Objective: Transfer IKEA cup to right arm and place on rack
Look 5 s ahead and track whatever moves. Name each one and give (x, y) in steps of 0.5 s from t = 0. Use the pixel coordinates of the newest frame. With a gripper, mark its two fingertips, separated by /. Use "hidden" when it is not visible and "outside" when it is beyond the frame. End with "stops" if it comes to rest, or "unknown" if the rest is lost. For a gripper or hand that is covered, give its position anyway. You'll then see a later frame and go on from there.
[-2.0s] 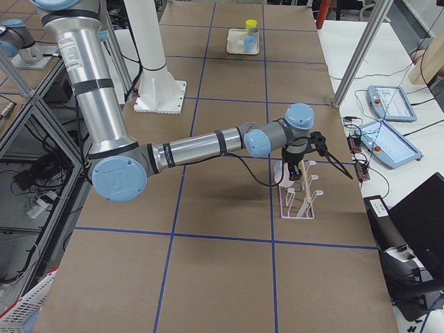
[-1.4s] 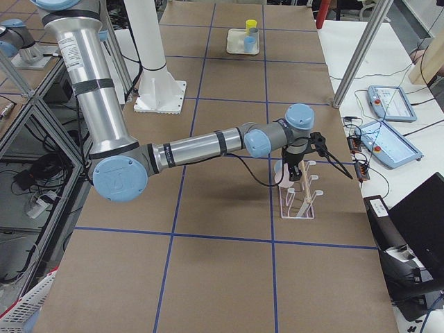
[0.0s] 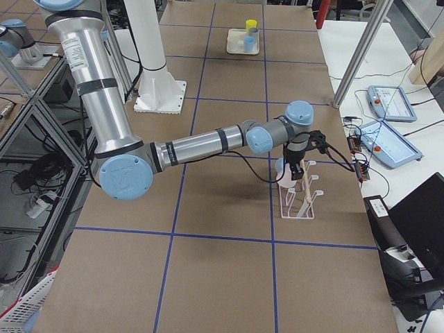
robot's left gripper: outside outside outside outside/(260, 4) (249, 14)/(249, 17) (239, 28)/(239, 33) (236, 34)/(236, 38) (234, 36)/(234, 39) (232, 37)/(232, 40) stops
robot's right gripper: (288, 165)/(294, 179) (289, 159)/(297, 177) (285, 150)/(293, 168) (275, 142)/(282, 161) (266, 139)/(272, 158) stops

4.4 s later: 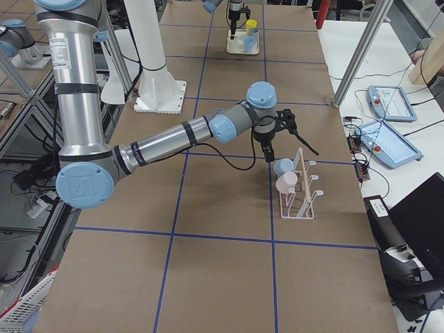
white cup: (234, 41) (232, 41) (233, 44) (234, 47) (236, 50) (236, 42) (236, 34) (237, 29) (238, 23) (234, 22) (230, 22)
robot's left gripper: (231, 39)/(231, 41) (231, 40)/(231, 40) (232, 36)/(232, 36) (239, 41)/(239, 41) (234, 50)/(234, 50) (232, 45)/(232, 44) (234, 37)/(234, 36) (233, 31)/(234, 31) (232, 27)/(233, 27) (229, 27)/(230, 27) (223, 29)/(223, 29)
robot's right gripper: (262, 141)/(268, 160) (262, 140)/(269, 159) (266, 132)/(272, 151) (268, 118)/(271, 137) (260, 93)/(262, 114) (248, 66)/(249, 87) (238, 41)/(237, 62) (233, 26)/(232, 46) (232, 21)/(231, 41) stops

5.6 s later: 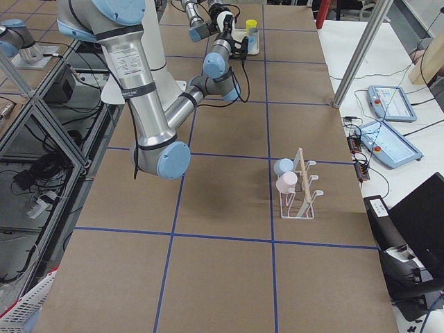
white cup: (225, 22) (227, 23) (228, 25) (244, 46) (260, 67) (275, 88) (275, 108) (275, 127) (274, 147) (272, 160) (270, 173)
robot's left gripper: (220, 29)/(221, 29) (221, 29)/(221, 29) (222, 29)/(227, 22) (230, 27)/(241, 10) (241, 39)/(248, 23) (252, 48)/(256, 38) (259, 45)/(263, 37) (263, 41)/(267, 34) (265, 40)/(269, 33) (269, 34)/(271, 29) (272, 22)/(272, 23)
robot's right gripper: (232, 18)/(230, 38) (231, 20)/(230, 34) (230, 21)/(230, 35) (237, 27)/(236, 41) (256, 55)/(257, 70) (280, 82)/(282, 97) (283, 106)/(286, 122) (279, 122)/(282, 137) (275, 137)/(278, 153) (273, 148)/(276, 164) (272, 162)/(276, 178)

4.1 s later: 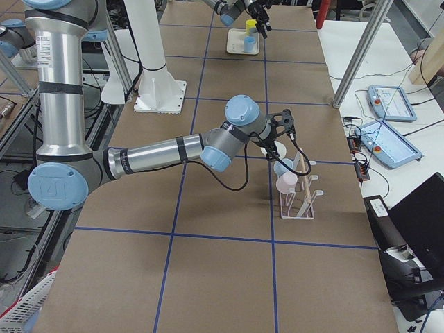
white cup: (274, 150) (272, 162) (270, 175) (273, 185) (278, 193) (287, 189) (288, 190) (289, 192) stops
robot's left gripper: (265, 39)/(269, 32) (270, 33)/(272, 29) (272, 20)/(272, 22) (268, 9)/(267, 15) stops
robot's right gripper: (274, 139)/(278, 155) (272, 151)/(276, 166) (271, 164)/(276, 180) (271, 174)/(275, 190) (280, 182)/(285, 198) (289, 178)/(295, 193) (290, 181)/(296, 195) stops

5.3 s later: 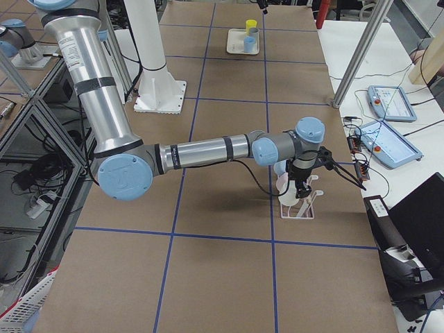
yellow cup: (251, 27) (251, 27) (251, 27) (251, 27) (251, 27) (251, 27) (251, 27) (251, 27) (251, 27) (253, 23) (256, 17)
robot's left gripper: (266, 9)/(265, 15) (266, 9)/(265, 15) (265, 9)/(264, 15) (262, 8)/(259, 16) (262, 5)/(258, 12) (260, 10)/(257, 15) (257, 14)/(254, 19) (254, 17)/(252, 21) (252, 21)/(250, 24) stops
robot's right gripper: (291, 183)/(298, 196) (294, 182)/(303, 197) (295, 175)/(306, 194) (286, 166)/(296, 185) (267, 156)/(275, 176) (260, 155)/(267, 175) stops

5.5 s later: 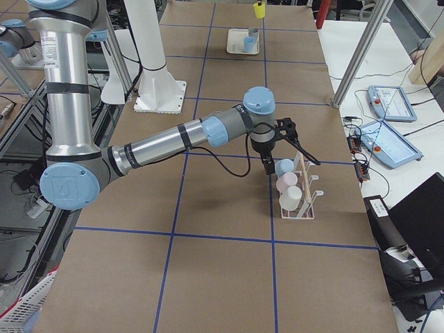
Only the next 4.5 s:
yellow cup: (259, 10) (266, 2) (269, 7) (265, 19) (253, 32) (239, 37) (229, 34) (225, 30) (221, 27) (219, 26)
robot's left gripper: (258, 8)/(258, 9) outside (266, 5)/(266, 5) (262, 18)/(262, 18) (251, 35)/(251, 35) (232, 42)/(232, 42) (225, 38)/(226, 38) (222, 36)/(222, 36) (216, 35)/(216, 34) (214, 34)/(215, 34)
robot's right gripper: (262, 153)/(269, 172) (266, 142)/(271, 163) (266, 125)/(268, 146) (260, 106)/(260, 128) (252, 88)/(253, 110) (241, 72)/(243, 93) (231, 55)/(232, 76) (223, 36)/(224, 56) (225, 27)/(225, 47) (222, 25)/(222, 45)

